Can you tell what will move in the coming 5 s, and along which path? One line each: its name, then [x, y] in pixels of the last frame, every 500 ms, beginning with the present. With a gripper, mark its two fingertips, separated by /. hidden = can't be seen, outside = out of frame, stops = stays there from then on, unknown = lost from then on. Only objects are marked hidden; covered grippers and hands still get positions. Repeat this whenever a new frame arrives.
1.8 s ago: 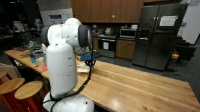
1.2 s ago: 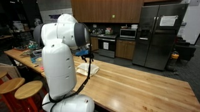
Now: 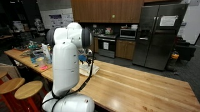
cream cloth towel: [87, 69] [89, 70] [91, 71] [95, 72] [99, 73] [100, 73] [98, 72] stops
gripper: [89, 66]/[83, 64] [89, 68]/[84, 67] [93, 70]/[87, 68] [97, 72]/[92, 70] [103, 72]/[98, 70] [101, 71]/[96, 69] [95, 70]/[89, 67] [93, 68]/[87, 66] [96, 62]/[89, 62] [99, 66]/[93, 66] [98, 72]/[93, 70]

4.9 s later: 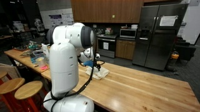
cream cloth towel: [97, 72] [93, 71] [90, 72] [91, 73] [92, 74] [92, 74] [92, 73] [92, 73] [92, 73] [93, 73] [94, 72]
gripper: [99, 71]/[94, 69] [95, 72]/[89, 69] [91, 73]/[85, 70] [93, 74]/[86, 73] [94, 73]/[88, 73] [95, 72]/[88, 72] [96, 65]/[89, 66] [96, 67]/[90, 67] [96, 72]/[90, 71] [96, 76]/[91, 74] [97, 75]/[92, 73]

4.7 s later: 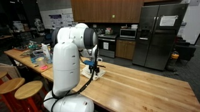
cream cloth towel: [93, 73] [94, 72] [94, 71] [94, 70] [94, 69] [94, 69] [94, 69] [91, 70] [89, 71] stops
gripper: [96, 76]/[91, 74] [98, 75]/[92, 73] [100, 72]/[94, 71] [99, 71]/[93, 70] [97, 68]/[91, 67] [97, 68]/[92, 67] [96, 70]/[92, 68] [93, 72]/[89, 69] [92, 73]/[87, 70] [91, 69]/[86, 67] [89, 68]/[83, 66]

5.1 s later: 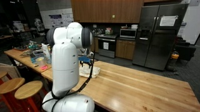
gripper: [89, 68]/[83, 67] [91, 71]/[84, 72] [93, 73]/[86, 74] [93, 72]/[86, 74] [92, 73]/[85, 73] [93, 72]/[86, 72] [93, 71]/[86, 72] [93, 71]/[86, 72] [91, 67]/[85, 69] [88, 59]/[81, 61] [84, 57]/[77, 57]

